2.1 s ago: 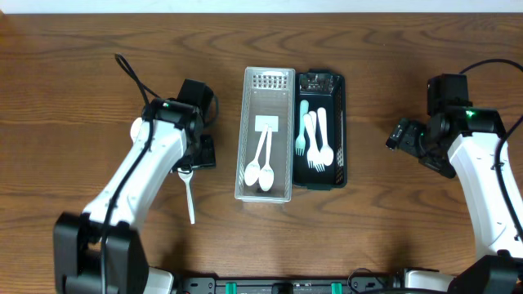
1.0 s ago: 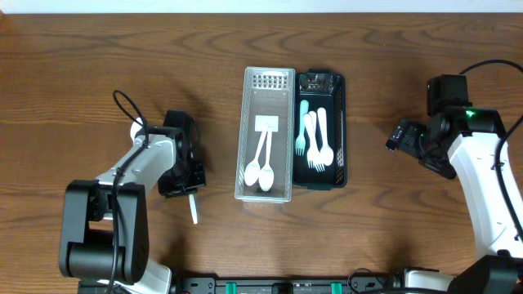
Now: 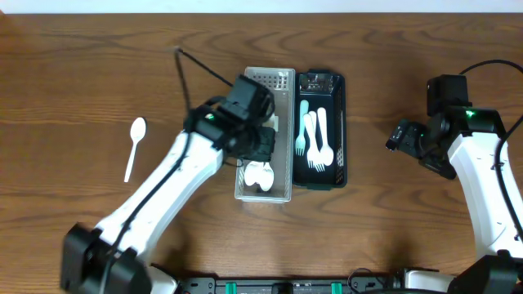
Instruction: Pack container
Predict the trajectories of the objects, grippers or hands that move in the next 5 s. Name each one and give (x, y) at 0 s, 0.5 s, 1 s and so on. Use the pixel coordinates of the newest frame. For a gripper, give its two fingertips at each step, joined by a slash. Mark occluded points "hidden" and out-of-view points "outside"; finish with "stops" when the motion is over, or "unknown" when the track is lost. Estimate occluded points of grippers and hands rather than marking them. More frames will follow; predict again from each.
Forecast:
white plastic spoon: (265, 158) (275, 165) (277, 167) stops
white plastic spoon: (135, 149) (135, 149) (135, 149) (135, 149) (135, 149) (137, 150) (174, 144) (234, 132) (263, 142) (266, 151) (269, 154)
robot's left gripper: (261, 148)/(267, 149) (196, 133)/(228, 135) (106, 132)/(137, 131) (119, 143)/(144, 144) (126, 145)/(144, 149) (133, 153)/(139, 154) (149, 136)/(150, 136) (231, 110)/(232, 110) (253, 137)/(279, 145) (189, 97)/(237, 104) (139, 107)/(196, 110)
robot's right gripper: (396, 145)/(434, 165) (397, 145)/(435, 166) (397, 145)/(435, 166) (397, 144)/(435, 165) (399, 144)/(437, 165) (399, 144)/(437, 165) (399, 145)/(438, 165) (399, 145)/(438, 165) (399, 143)/(437, 163) (403, 100)/(450, 110) (411, 111)/(462, 116)

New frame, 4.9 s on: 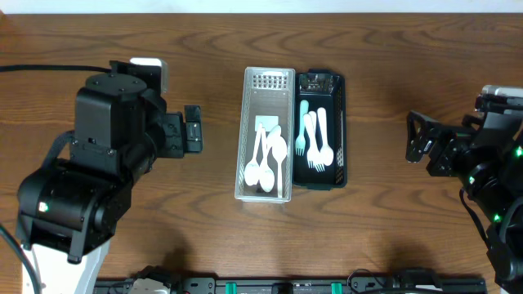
robot's left gripper: (141, 106)/(197, 110) (138, 106)/(194, 110) (138, 106)/(194, 110) (138, 106)/(194, 110) (138, 106)/(194, 110) (138, 106)/(194, 110) (138, 106)/(194, 110) (138, 106)/(194, 110) (138, 106)/(194, 110) (138, 106)/(194, 110) (90, 122)/(150, 115)
robot's right gripper: (411, 111)/(462, 116) (410, 112)/(461, 116) (397, 129)/(444, 132) (398, 117)/(447, 116) (399, 164)/(456, 144) (371, 189)/(416, 173) (367, 194)/(408, 181) (365, 197)/(405, 185) stops

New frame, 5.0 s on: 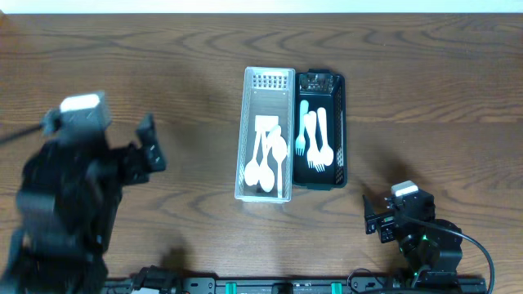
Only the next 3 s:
robot's left gripper: (90, 122)/(150, 115) (103, 163)/(154, 153) (123, 179)/(167, 170) (132, 183)/(174, 175) stops

